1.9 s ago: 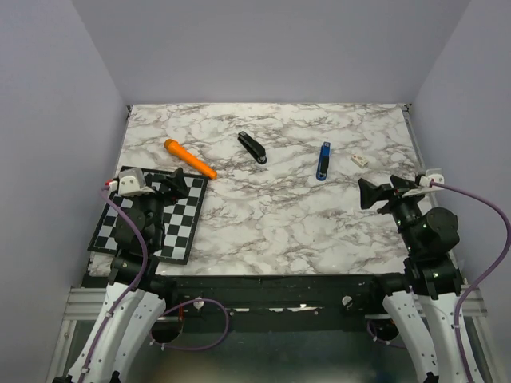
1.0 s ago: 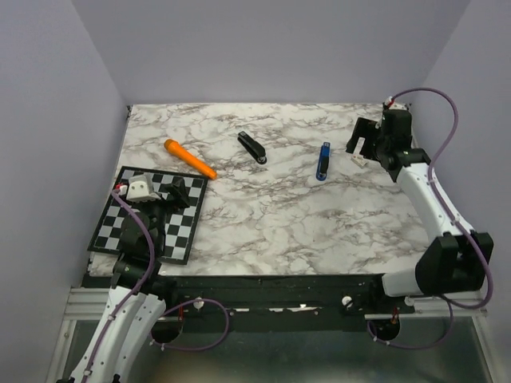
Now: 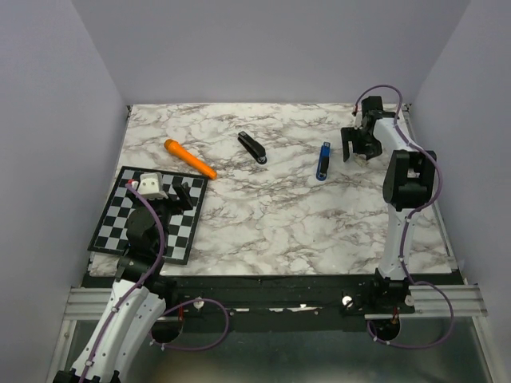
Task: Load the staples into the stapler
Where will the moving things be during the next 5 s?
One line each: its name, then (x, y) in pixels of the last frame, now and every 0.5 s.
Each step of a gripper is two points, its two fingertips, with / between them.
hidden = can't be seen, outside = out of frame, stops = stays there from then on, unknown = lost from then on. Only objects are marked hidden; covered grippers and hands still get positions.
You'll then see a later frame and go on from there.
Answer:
robot's left gripper: (156, 185)/(185, 182) (158, 185)/(187, 183) (158, 184)/(187, 182) (159, 183)/(188, 182) (159, 183)/(188, 182) (159, 183)/(188, 182) (159, 182)/(188, 181) (159, 182)/(188, 181) (158, 182)/(188, 181) (163, 184)/(192, 184) (168, 185)/(196, 188)
robot's right gripper: (345, 160)/(365, 159) (346, 162)/(363, 161) (359, 170)/(365, 170) (357, 170)/(373, 169) (355, 159)/(366, 158) (353, 166)/(356, 165) (341, 198)/(344, 197) (301, 211)/(304, 209) (276, 230)/(288, 217) (281, 227)/(296, 216) (275, 223)/(288, 211)

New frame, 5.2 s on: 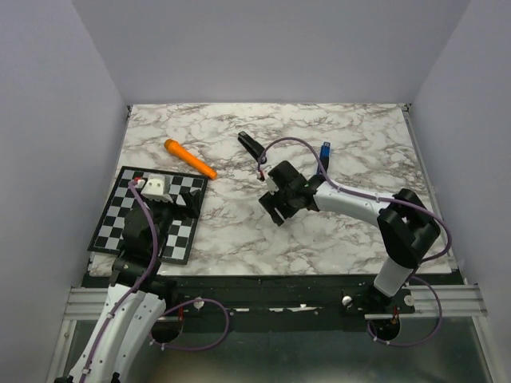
robot's left gripper: (170, 186)/(199, 189) (176, 184)/(204, 189) (190, 185)/(216, 193) (214, 194)/(236, 196) (241, 219)/(260, 215) (260, 224)/(272, 221) (264, 229)/(275, 227) (265, 233)/(274, 231) (268, 232)/(275, 231) (271, 231)/(276, 230) (272, 231)/(276, 231)
robot's right gripper: (275, 219)/(289, 206) (272, 219)/(286, 206) (264, 235)/(273, 219) (272, 223)/(288, 209) (286, 228)/(306, 225) (285, 222)/(300, 224) (286, 226)/(296, 228) (284, 227)/(292, 229) (283, 227)/(289, 229) stops

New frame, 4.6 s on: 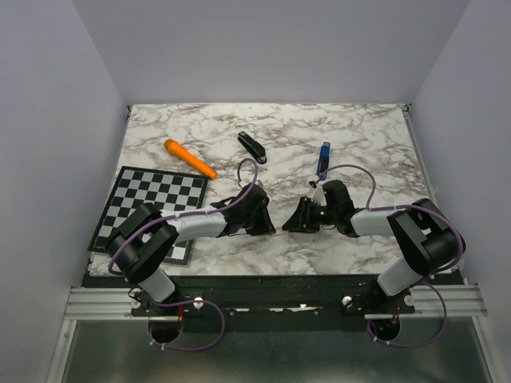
small white staple box: (277, 231) (278, 230) (280, 230) (281, 230) (281, 230) (281, 230) (281, 230) (279, 229) (277, 229) (270, 229) (264, 227)
robot's left gripper: (271, 231)/(275, 230) (273, 231)/(275, 231) (274, 231)/(274, 231) (274, 230)/(274, 230) (274, 230)/(274, 230) (274, 230)/(274, 230) (274, 230)/(274, 230) (274, 230)/(274, 230) (271, 229)/(271, 229) (264, 231)/(264, 231) (254, 227)/(256, 227)
robot's right gripper: (283, 227)/(288, 229) (283, 228)/(288, 229) (287, 228)/(293, 229) (290, 229)/(293, 230) (290, 227)/(291, 227) (290, 226)/(291, 226) (290, 227)/(291, 227) (291, 228)/(291, 228) (298, 225)/(298, 225) (299, 225)/(299, 225) (297, 225)/(304, 224)

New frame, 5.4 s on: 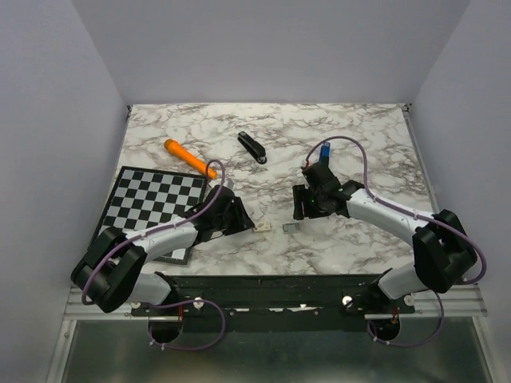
blue stapler: (323, 161) (323, 161) (323, 161) (323, 168) (297, 192) (291, 199) (291, 199) (292, 199) (292, 199) (287, 199) (283, 199)
robot's left gripper: (244, 227)/(254, 224) (215, 206)/(239, 202) (188, 195)/(216, 196) (194, 196)/(220, 203) (214, 196)/(237, 209) (229, 195)/(248, 213) (266, 179)/(275, 204) (298, 180)/(297, 205) (301, 189)/(299, 211) (300, 192)/(300, 200) (284, 191)/(289, 201)
robot's right gripper: (295, 216)/(311, 214) (312, 177)/(337, 180) (312, 161)/(332, 165) (322, 175)/(327, 175) (299, 205)/(303, 202) (291, 207)/(310, 196) (310, 202)/(332, 200) (320, 202)/(342, 200) (322, 202)/(344, 199) (322, 203)/(345, 200) (321, 206)/(344, 204)

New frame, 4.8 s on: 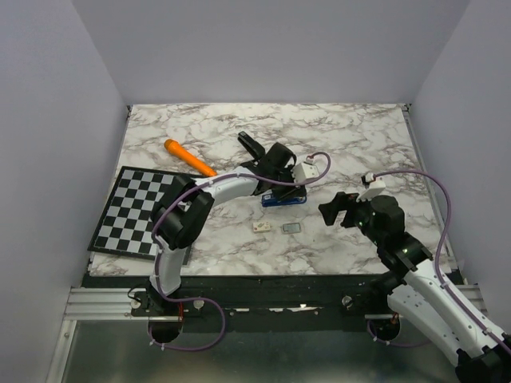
blue stapler: (284, 199) (281, 199) (280, 198) (280, 198) (280, 190) (281, 183) (283, 184) (285, 184) (279, 180) (275, 175) (275, 170)
robot's left gripper: (290, 191)/(292, 198) (288, 182)/(295, 198) (292, 185)/(298, 197) (291, 187)/(294, 193) (290, 166)/(294, 172) (291, 166)/(295, 172) (294, 168)/(298, 175) (294, 169)/(298, 176) (259, 171)/(265, 178) (227, 183)/(233, 185) (209, 195)/(223, 193)
robot's right gripper: (321, 205)/(344, 203) (321, 207)/(344, 204) (321, 207)/(343, 205) (317, 208)/(340, 208) (305, 190)/(323, 191) (296, 180)/(309, 181) (297, 175)/(302, 176) (296, 173)/(296, 173) (306, 170)/(306, 170) (311, 157)/(311, 157) (314, 150)/(314, 150)

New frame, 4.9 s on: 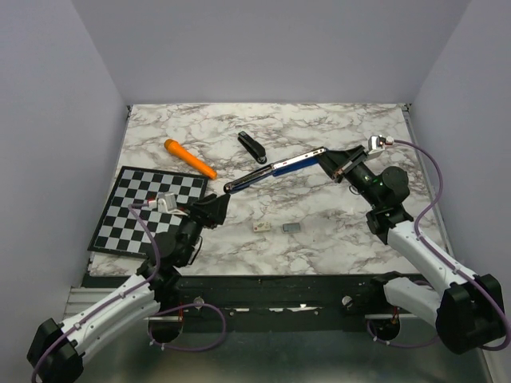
blue stapler: (275, 170) (275, 169) (275, 171) (275, 174) (275, 176) (274, 178) (267, 177) (250, 190) (242, 205) (257, 207) (265, 210)
robot's left gripper: (214, 193)/(227, 192) (191, 189)/(213, 191) (243, 154)/(266, 178) (273, 154)/(284, 176) (281, 162)/(286, 174) (285, 168)/(286, 172) (278, 169)/(280, 174) (253, 178)/(255, 182) (253, 198)/(255, 202) (269, 203)/(270, 207) (277, 205)/(277, 215)
robot's right gripper: (313, 151)/(313, 151) (312, 149)/(312, 149) (310, 152)/(310, 152) (309, 155)/(309, 155) (309, 157)/(309, 157) (308, 157)/(308, 157) (309, 164)/(309, 167) (311, 169)/(316, 174) (311, 185)/(326, 186) (313, 200)/(331, 197) (312, 208)/(331, 203)

